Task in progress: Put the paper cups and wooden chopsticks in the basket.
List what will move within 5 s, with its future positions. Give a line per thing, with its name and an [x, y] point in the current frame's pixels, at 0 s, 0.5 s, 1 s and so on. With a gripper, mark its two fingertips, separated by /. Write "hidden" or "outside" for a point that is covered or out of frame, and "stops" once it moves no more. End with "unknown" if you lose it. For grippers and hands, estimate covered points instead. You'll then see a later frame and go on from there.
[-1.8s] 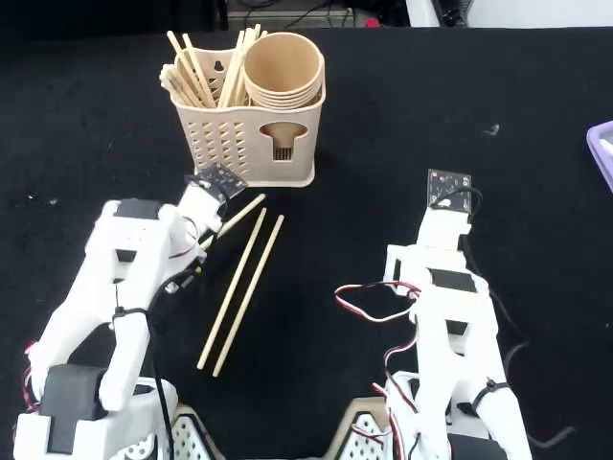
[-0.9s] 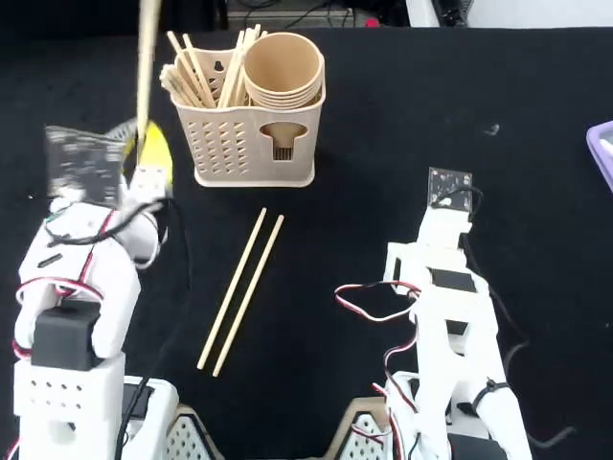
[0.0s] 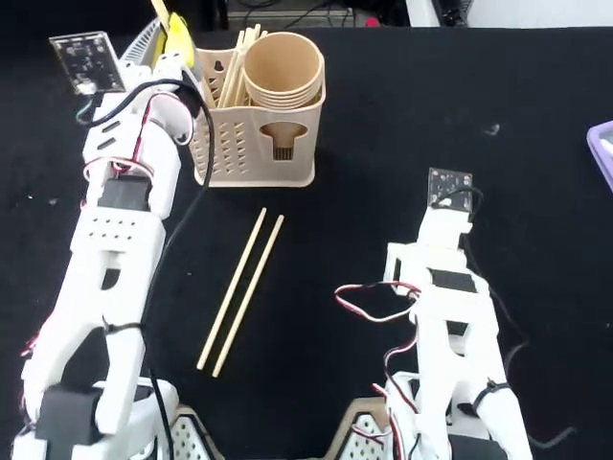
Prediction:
wooden chopstick: [176, 43] [199, 57] [209, 80] [213, 90] stops
wooden chopstick: [232, 287] [232, 287] [232, 287] [232, 287] [232, 287] [232, 287] [232, 287] [235, 289] [236, 292] [220, 262] [216, 244]
wooden chopstick: [249, 295] [249, 295] [249, 295] [249, 295] [249, 295] [249, 295] [249, 295] [243, 294] [240, 295] [225, 267] [220, 248]
left gripper: [163, 15]/[174, 13] [190, 37]/[201, 34] [189, 35]/[209, 32] [172, 37]/[202, 31] [192, 215]/[228, 225] [213, 282]/[251, 298] [214, 289]/[255, 307] [225, 291]/[245, 300] [227, 292]/[239, 300] [205, 269]/[216, 279] [193, 256]/[212, 274]

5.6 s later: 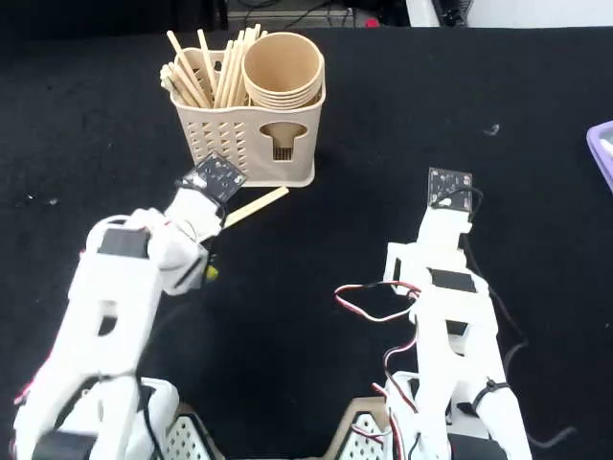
wooden chopstick: [215, 227] [215, 227] [215, 227] [215, 227] [216, 228] [217, 231] [231, 262] [231, 262] [231, 262] [234, 265] [222, 260]
wooden chopstick: [217, 231] [217, 231] [217, 231] [217, 231] [218, 232] [219, 235] [236, 267] [236, 267] [236, 266] [238, 269] [226, 264]
left gripper: [183, 244]/[215, 275] [153, 254]/[176, 287] [153, 243]/[173, 270] [155, 243]/[175, 269] [166, 250]/[178, 267] [167, 257]/[176, 268] [169, 287]/[177, 301] [196, 267]/[212, 288] [215, 255]/[231, 279] [226, 262]/[235, 277] [220, 259]/[229, 272]

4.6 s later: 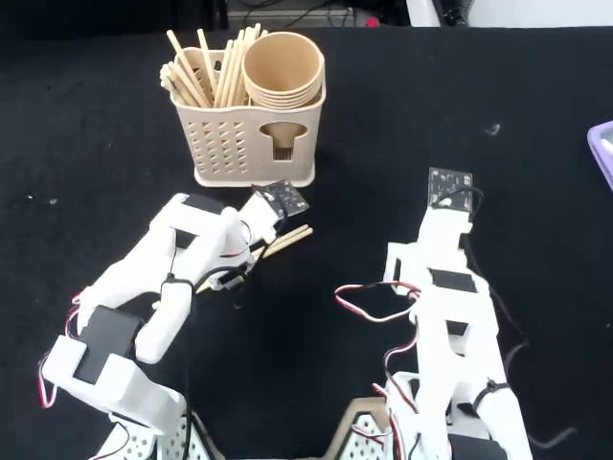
wooden chopstick: [235, 266] [218, 259] [245, 234] [271, 218] [275, 205] [275, 205] [272, 209] [256, 230] [240, 251] [228, 268] [227, 265]
wooden chopstick: [239, 269] [223, 263] [227, 283] [236, 306] stops
left gripper: [228, 264]/[235, 277] [218, 258]/[227, 271] [185, 190]/[207, 191] [178, 195]/[209, 202] [185, 251]/[213, 271] [151, 251]/[178, 255] [125, 251]/[150, 243] [125, 251]/[150, 243] [125, 251]/[150, 243] [122, 252]/[147, 243] [109, 254]/[133, 243]
right gripper: [418, 264]/[437, 264] [418, 264]/[437, 264] [418, 264]/[437, 264] [417, 264]/[436, 264] [409, 260]/[428, 259] [371, 244]/[389, 231] [339, 236]/[355, 213] [326, 259]/[342, 236] [314, 282]/[328, 259] [298, 301]/[310, 277] [267, 306]/[278, 274]

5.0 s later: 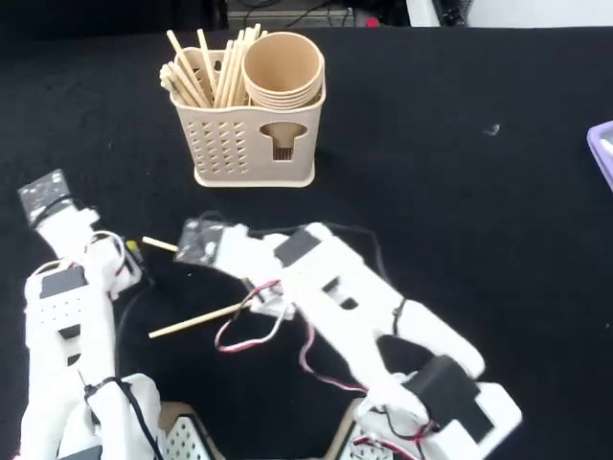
wooden chopstick: [227, 265] [227, 265] [230, 267] [234, 269] [265, 262] [263, 257] [258, 230] [269, 243] [279, 255] [276, 255] [272, 259]
wooden chopstick: [236, 307] [236, 305] [244, 294] [259, 279] [283, 274] [281, 269] [284, 243] [287, 260] [285, 276] [284, 272] [282, 271]
left gripper: [109, 254]/[133, 243] [93, 257]/[115, 246] [78, 261]/[99, 248] [61, 265]/[81, 251] stops
right gripper: [267, 306]/[278, 274] [261, 303]/[270, 271] [271, 297]/[278, 273] [288, 289]/[293, 279] [300, 285]/[306, 271] [279, 272]/[284, 261] [282, 247]/[288, 236] [283, 264]/[292, 247] [277, 279]/[289, 255] [273, 274]/[285, 255] [275, 272]/[282, 260]

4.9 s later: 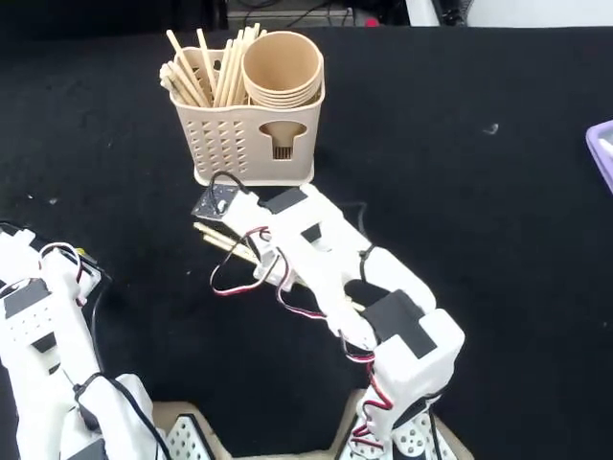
wooden chopstick: [271, 261] [275, 252] [272, 268] [271, 267] [267, 263] [268, 264] [272, 269] [273, 271] [272, 273] [271, 275] [263, 237]
wooden chopstick: [284, 273] [278, 264] [286, 279] [286, 278] [283, 276] [283, 277] [283, 278] [282, 280] [282, 282] [282, 284] [276, 250]
right gripper: [275, 273]/[282, 262] [278, 268]/[285, 255] [277, 281]/[286, 265] [277, 279]/[282, 268] [276, 278]/[282, 266] [277, 279]/[283, 267] [277, 280]/[283, 269] [276, 282]/[282, 271] [275, 284]/[281, 272] [274, 285]/[280, 274] [272, 252]/[278, 240]

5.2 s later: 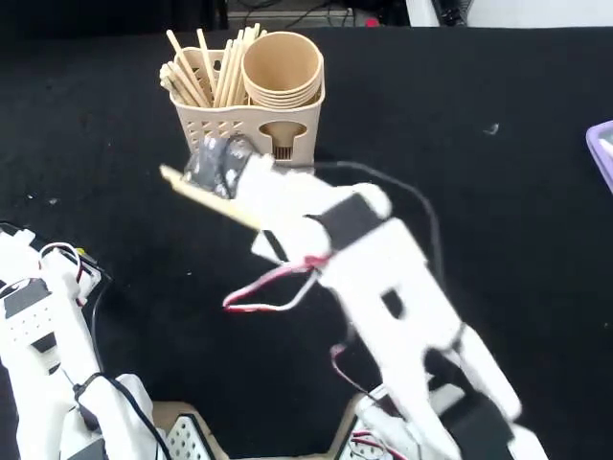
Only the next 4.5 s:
wooden chopstick: [259, 218] [218, 73] [196, 45] [193, 48] [199, 95] [200, 106] stops
wooden chopstick: [273, 233] [218, 82] [195, 54] [191, 57] [195, 99] [196, 109] stops
left gripper: [61, 265]/[81, 251] [61, 265]/[81, 251] [61, 265]/[81, 251] [61, 265]/[81, 251] [61, 265]/[81, 251] [87, 267]/[110, 258] [119, 268]/[145, 267] [147, 296]/[171, 299] [151, 306]/[174, 310] [151, 307]/[174, 310]
right gripper: [271, 236]/[278, 223] [200, 73]/[216, 62] [167, 20]/[184, 11] [170, 31]/[186, 21] [181, 32]/[212, 18] [265, 118]/[294, 107] [367, 225]/[389, 221] [398, 293]/[417, 292] [395, 307]/[413, 305] [395, 309]/[413, 307]

